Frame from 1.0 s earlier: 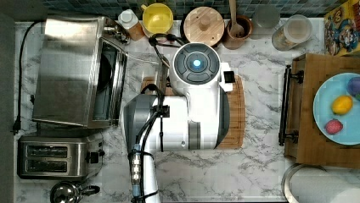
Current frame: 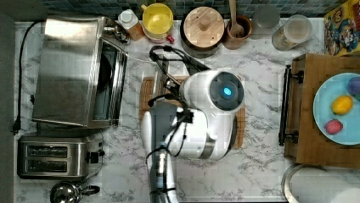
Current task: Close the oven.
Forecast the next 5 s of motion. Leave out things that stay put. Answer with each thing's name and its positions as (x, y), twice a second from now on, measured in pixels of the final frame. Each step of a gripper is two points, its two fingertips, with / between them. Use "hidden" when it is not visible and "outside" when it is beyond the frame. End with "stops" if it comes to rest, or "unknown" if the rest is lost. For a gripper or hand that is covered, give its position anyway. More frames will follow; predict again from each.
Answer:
gripper: (183, 94)/(178, 92) (187, 114)/(182, 112) (189, 107)/(185, 106) (173, 111)/(170, 110) (181, 110)/(178, 109) (183, 95)/(181, 94) (172, 85)/(169, 84) (168, 89)/(165, 89) (167, 90)/(164, 89) (164, 89)/(160, 89) (156, 85)/(151, 85)

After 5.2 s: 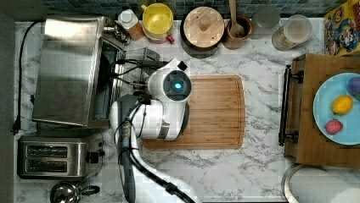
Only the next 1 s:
glass toaster oven door: (137, 88) (127, 85) (114, 83)
gripper: (152, 84)/(147, 84) (136, 80)/(132, 80) (113, 84)/(108, 85)

